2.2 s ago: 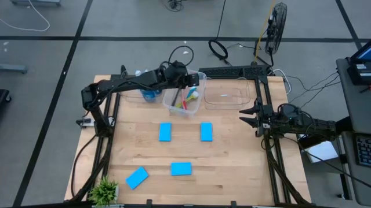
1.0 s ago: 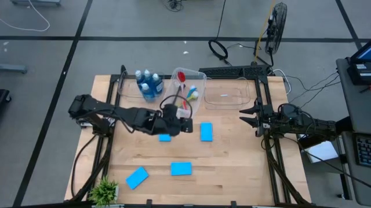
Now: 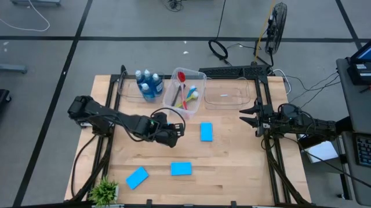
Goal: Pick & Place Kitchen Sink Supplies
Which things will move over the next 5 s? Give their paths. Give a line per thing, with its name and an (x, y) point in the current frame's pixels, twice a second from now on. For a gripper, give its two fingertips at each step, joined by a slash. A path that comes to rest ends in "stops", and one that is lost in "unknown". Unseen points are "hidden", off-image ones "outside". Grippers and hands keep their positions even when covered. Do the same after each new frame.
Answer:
blue sponge: (165, 132) (165, 132) (165, 132) (165, 132) (165, 132) (165, 132) (165, 132) (168, 133) (170, 137) (172, 138) (179, 137)
robot's left gripper: (173, 129)/(176, 129) (172, 133)/(175, 133) (168, 129)/(175, 129) (163, 128)/(172, 128) (158, 127)/(168, 126) (158, 128)/(167, 128) (158, 131)/(165, 130) (162, 134)/(163, 134) (165, 138)/(165, 138) (169, 137)/(169, 137) (174, 136)/(174, 136)

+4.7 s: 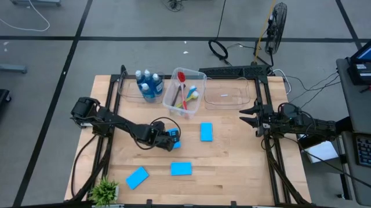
blue sponge: (173, 138) (182, 136) (198, 124) (201, 113) (202, 112) stops
robot's left gripper: (170, 137)/(170, 137) (178, 135)/(178, 135) (194, 123)/(194, 123) (197, 110)/(197, 110) stops
robot's right gripper: (240, 117)/(240, 112) (240, 117)/(240, 112) (237, 119)/(237, 114) (230, 120)/(228, 114) (219, 115)/(219, 108) (210, 112)/(210, 105) (207, 112)/(207, 104) (205, 112)/(206, 105) (204, 112)/(204, 106) (204, 111)/(204, 107) (204, 110)/(204, 110)

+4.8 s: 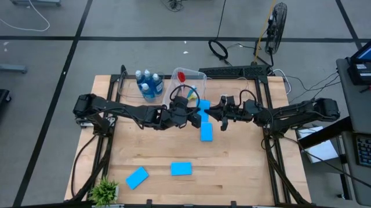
blue sponge: (203, 110) (205, 108) (209, 104) (221, 90) (229, 87) (233, 87) (235, 89) (237, 91) (237, 92) (237, 96) (236, 96)
robot's left gripper: (199, 108)/(199, 108) (199, 109)/(200, 110) (196, 106)/(203, 111) (193, 103)/(202, 112) (188, 102)/(199, 111) (174, 99)/(186, 108) (157, 95)/(167, 103) (150, 90)/(159, 100) stops
robot's right gripper: (204, 109)/(204, 109) (204, 110)/(204, 110) (210, 103)/(210, 103) (223, 89)/(223, 89) (231, 86)/(231, 86) (234, 85)/(234, 85) (235, 88)/(235, 88) (238, 90)/(238, 90) (237, 91)/(239, 90) (234, 87)/(238, 85) (225, 101)/(226, 97)

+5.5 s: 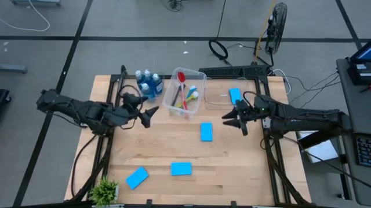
robot's left gripper: (150, 96)/(159, 106) (142, 102)/(147, 113) (134, 101)/(136, 113) (135, 105)/(136, 117) stops
robot's right gripper: (223, 122)/(222, 117) (217, 128)/(218, 124) (212, 129)/(214, 126) (210, 128)/(213, 126) (209, 131)/(213, 129) (209, 131)/(213, 129) (209, 132)/(212, 131) (211, 133)/(211, 133) (211, 131)/(211, 131) (207, 129)/(207, 129) (201, 127)/(201, 127)

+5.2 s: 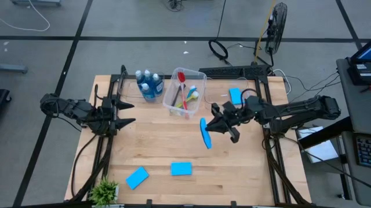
blue sponge: (205, 133) (207, 120) (209, 107) (217, 99) (226, 92) (231, 90) (233, 92) (234, 93) stops
robot's right gripper: (204, 128)/(204, 128) (200, 124)/(200, 124) (207, 109)/(207, 109) (223, 89)/(223, 89) (233, 85)/(233, 85) (234, 89)/(234, 89) (236, 91)/(236, 91) (236, 92)/(237, 91) (235, 92)/(237, 90) (233, 88)/(236, 86) (227, 85)/(230, 83)

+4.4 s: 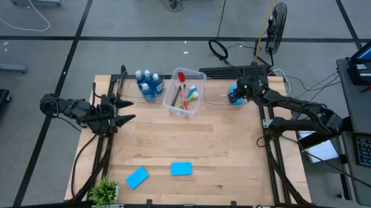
robot's left gripper: (135, 103)/(136, 116) (135, 103)/(136, 116) (135, 103)/(136, 116) (135, 103)/(136, 116) (135, 104)/(136, 116) (136, 107)/(136, 120) (136, 110)/(136, 123) (137, 115)/(135, 128) stops
robot's right gripper: (233, 89)/(237, 87) (229, 85)/(232, 83) (221, 89)/(223, 86) (215, 93)/(217, 90) (212, 95)/(213, 91) (204, 118)/(204, 113) (192, 140)/(192, 135) (185, 155)/(185, 150) (187, 163)/(185, 155) (188, 168)/(186, 161) (185, 169)/(183, 161)

